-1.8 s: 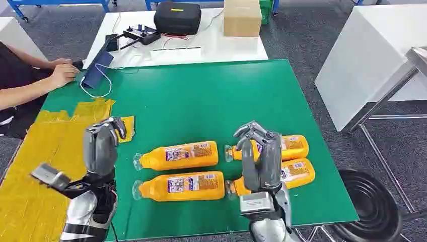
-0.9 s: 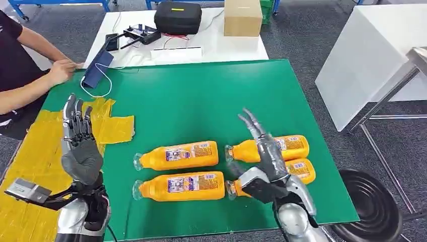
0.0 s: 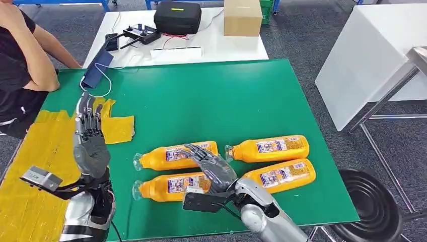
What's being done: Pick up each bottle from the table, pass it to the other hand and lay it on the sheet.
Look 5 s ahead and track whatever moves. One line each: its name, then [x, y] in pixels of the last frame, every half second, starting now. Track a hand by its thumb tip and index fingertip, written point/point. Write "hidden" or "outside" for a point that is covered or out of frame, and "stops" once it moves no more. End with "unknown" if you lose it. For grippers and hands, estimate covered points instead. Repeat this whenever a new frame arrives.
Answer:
orange detergent bottle: [181, 187] [181, 186] [181, 187] [182, 183] [186, 158] [186, 143] [177, 148] [146, 178] [143, 182] [147, 183] [133, 176]
left robot hand: [100, 154]/[85, 94] [101, 153]/[87, 91] [101, 152]/[89, 88] [101, 151]/[89, 89] [84, 148]/[66, 103] [93, 164]/[74, 122] [120, 188]/[106, 135] [125, 185]/[111, 132] [127, 183]/[113, 138] [133, 179]/[120, 157] [120, 170]/[104, 151]
right robot hand: [197, 187]/[179, 151] [194, 192]/[182, 162] [197, 197]/[184, 170] [199, 195]/[188, 169] [196, 186]/[199, 148] [194, 180]/[203, 134] [189, 184]/[194, 139] [173, 203]/[161, 165] [164, 204]/[149, 169] [165, 204]/[150, 170] [171, 198]/[163, 162]
human hand on the left: [5, 7]/[15, 5] [4, 9]/[14, 7] [5, 11]/[14, 10] [4, 16]/[13, 15] [2, 19]/[10, 17] stops

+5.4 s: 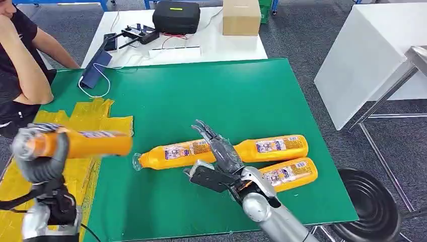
orange detergent bottle: [73, 142] [16, 136] [52, 145] [71, 147] [89, 149] [102, 151] [94, 149] [85, 148] [78, 143] [76, 120] [74, 98]
left robot hand: [63, 132]/[32, 127] [44, 120]/[5, 119] [93, 148]/[101, 126] [105, 151]/[116, 127] [117, 153]/[130, 128] [127, 154]/[142, 126] [127, 147]/[143, 114] [128, 141]/[144, 102] [128, 135]/[144, 92] [126, 132]/[143, 87] [124, 129]/[141, 82]
right robot hand: [186, 171]/[192, 126] [195, 160]/[195, 124] [197, 147]/[198, 118] [192, 154]/[194, 126] [187, 161]/[190, 134] [184, 167]/[187, 141] [185, 168]/[187, 143] [186, 170]/[187, 144] [187, 171]/[187, 146] stops
human hand on the left: [1, 19]/[8, 17] [1, 19]/[8, 17] [1, 19]/[8, 17] [1, 16]/[8, 14] [1, 14]/[7, 12] [5, 20]/[10, 18] [25, 58]/[25, 60] [44, 96]/[40, 102] [62, 123]/[55, 132] [71, 103]/[70, 116] [80, 83]/[85, 99]
human hand on the right: [73, 68]/[81, 68] [75, 68]/[82, 68] [73, 68]/[81, 67] [73, 68]/[81, 67] [73, 68]/[80, 67] [73, 69]/[80, 68] [74, 71]/[81, 70] [75, 73]/[83, 73] [75, 75]/[83, 75] stops

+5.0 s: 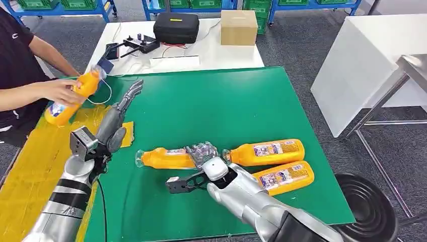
orange detergent bottle: [74, 98] [91, 81] [109, 64] [123, 51] [123, 51] [124, 50] stops
orange detergent bottle: [180, 158] [177, 144] [174, 131] [171, 119] [158, 119] [134, 131] [119, 147] [106, 162] [99, 173] [100, 175] [95, 168]
left robot hand: [124, 129]/[141, 82] [110, 136]/[115, 90] [96, 142]/[89, 98] [87, 148]/[68, 105] [99, 168]/[84, 122] [106, 179]/[93, 134] [105, 181]/[94, 135] [102, 182]/[93, 133] [102, 183]/[94, 137] [103, 185]/[95, 149] [106, 175]/[91, 150]
right robot hand: [188, 172]/[186, 148] [191, 163]/[189, 137] [194, 154]/[191, 126] [196, 146]/[192, 116] [186, 151]/[181, 115] [169, 165]/[160, 125] [157, 179]/[144, 139] [147, 193]/[131, 153] [141, 201]/[123, 162] [141, 203]/[123, 165] [147, 197]/[133, 159]
human hand on the left: [80, 83]/[85, 99] [92, 66]/[99, 80] [105, 49]/[112, 61] [109, 36]/[117, 46] [105, 16]/[110, 27] [110, 21]/[117, 20] [101, 32]/[108, 30] [88, 42]/[95, 45] [81, 47]/[88, 51] [82, 45]/[91, 48] [85, 47]/[93, 51]
human hand on the right: [73, 76]/[81, 76] [72, 74]/[80, 74] [71, 71]/[79, 72] [71, 70]/[78, 70] [71, 70]/[78, 70] [71, 70]/[78, 70] [70, 67]/[77, 68] [70, 65]/[77, 66] stops

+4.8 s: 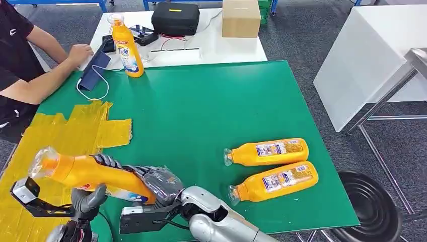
orange detergent bottle: [99, 176] [89, 155] [73, 155] [72, 158] [74, 161] [77, 163] [77, 163] [77, 163] [77, 162] [79, 157] [57, 129]
left robot hand: [103, 186]/[94, 156] [110, 159]/[85, 140] [91, 164]/[69, 141] [86, 171]/[69, 145] [86, 175]/[74, 149] [87, 180]/[79, 153] [92, 179]/[78, 147] [99, 177]/[76, 138] [105, 174]/[74, 130] [107, 172]/[75, 128] [109, 176]/[76, 130]
right robot hand: [140, 204]/[123, 167] [157, 187]/[149, 148] [186, 169]/[188, 127] [206, 169]/[207, 127] [223, 173]/[220, 132] [240, 178]/[234, 137] [262, 191]/[258, 152] [285, 208]/[286, 168] [308, 224]/[314, 185] [310, 225]/[316, 187] [297, 207]/[304, 166]
human hand on the left: [84, 47]/[93, 51] [85, 47]/[93, 51] [86, 47]/[94, 51] [88, 48]/[95, 52] [90, 49]/[97, 53] [92, 51]/[99, 54] [82, 71]/[82, 78] [69, 97]/[60, 108] [56, 122]/[39, 138] [59, 137]/[48, 156] [43, 127]/[33, 137]

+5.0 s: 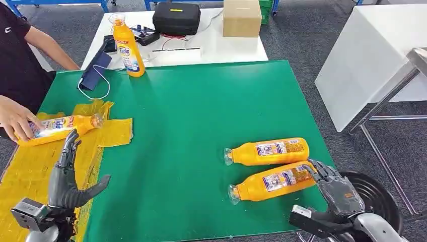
orange detergent bottle: [57, 129] [63, 122] [61, 64] [123, 60] stops
orange detergent bottle: [276, 181] [276, 181] [276, 181] [274, 178] [262, 176] [250, 174] [241, 168] [248, 144] [254, 120] [190, 109] [129, 121]
left robot hand: [109, 176]/[76, 130] [109, 174]/[77, 127] [113, 170]/[81, 123] [115, 168]/[85, 120] [110, 169]/[86, 121] [105, 171]/[88, 121] [102, 173]/[90, 122] [109, 179]/[96, 125] [116, 185]/[101, 128] [127, 172]/[112, 114] [132, 157]/[116, 100]
right robot hand: [297, 207]/[304, 166] [292, 199]/[297, 164] [288, 197]/[295, 164] [287, 193]/[292, 160] [279, 191]/[279, 160] [270, 189]/[266, 159] [262, 184]/[258, 157] [254, 167]/[266, 143] [246, 150]/[275, 130] [197, 146]/[217, 119] [149, 163]/[160, 128]
human hand on the left: [43, 127]/[33, 137] [55, 112]/[57, 126] [57, 69]/[80, 83] [128, 66]/[135, 74] [109, 57]/[116, 60] [89, 48]/[97, 47] [74, 41]/[83, 37] [76, 40]/[86, 40] [79, 39]/[89, 44] [80, 42]/[90, 49] [76, 41]/[86, 47]

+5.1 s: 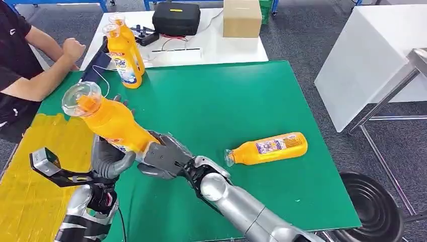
orange detergent bottle: [117, 125] [127, 128] [135, 131] [136, 133] [124, 139] [69, 160] [57, 165] [73, 163] stops
left robot hand: [132, 154]/[116, 98] [140, 159]/[132, 111] [146, 164]/[145, 123] [148, 163]/[145, 126] [139, 161]/[130, 131] [83, 168]/[75, 137] [75, 172]/[68, 144] [90, 171]/[84, 138] [113, 176]/[107, 139] [102, 168]/[112, 133] [105, 165]/[118, 128]
right robot hand: [139, 167]/[148, 131] [142, 170]/[154, 136] [144, 172]/[159, 141] [146, 174]/[159, 139] [173, 170]/[175, 125] [259, 144]/[260, 103] [332, 151]/[325, 107] [316, 170]/[308, 129] [297, 169]/[289, 132] [287, 166]/[280, 130] [280, 164]/[278, 133]
human hand on the left: [75, 40]/[85, 46] [77, 40]/[87, 47] [78, 40]/[88, 46] [74, 39]/[90, 39] [79, 43]/[92, 41] [80, 44]/[92, 43] [88, 45]/[97, 50] [91, 45]/[99, 50] [68, 37]/[77, 38] [59, 111]/[63, 119] [61, 142]/[45, 160]

